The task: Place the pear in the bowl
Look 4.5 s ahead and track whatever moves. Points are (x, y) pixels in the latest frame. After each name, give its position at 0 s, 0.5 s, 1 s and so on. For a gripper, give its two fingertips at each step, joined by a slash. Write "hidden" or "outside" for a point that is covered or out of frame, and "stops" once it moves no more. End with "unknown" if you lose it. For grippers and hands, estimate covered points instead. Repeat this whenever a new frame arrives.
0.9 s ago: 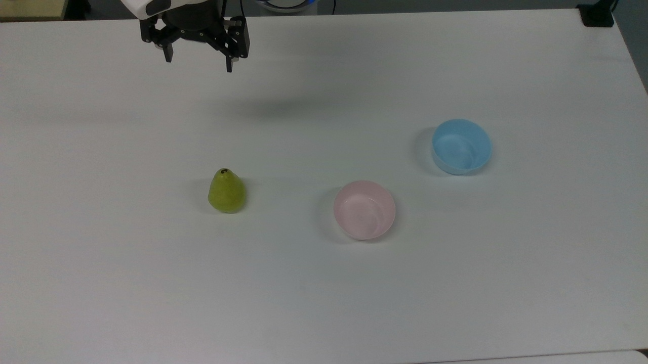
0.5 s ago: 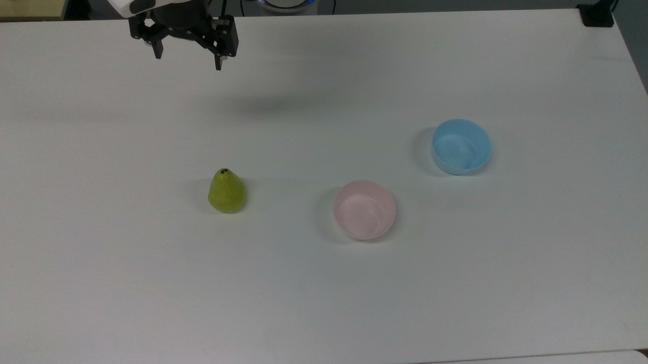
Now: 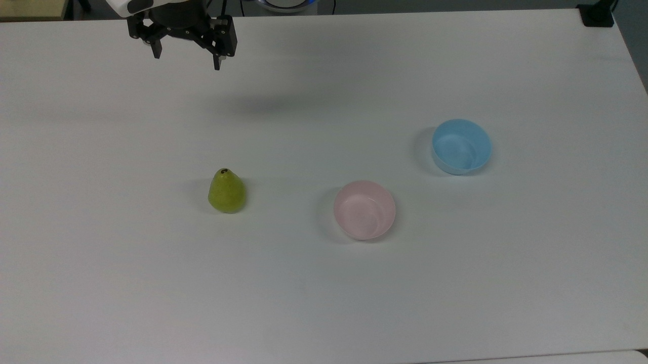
green pear: (227, 192) (227, 192) (227, 192) (227, 192) (228, 186) (228, 173) (280, 176) (355, 188) (370, 203) (367, 215)
gripper: (163, 56)/(216, 66) (168, 75)/(220, 84) (188, 147)/(236, 154) (204, 191)/(250, 194) (214, 202)/(251, 204) (213, 184)/(245, 187) (261, 185)/(294, 188) (349, 194)/(382, 197) (358, 213)/(389, 218) (344, 211)/(392, 218)

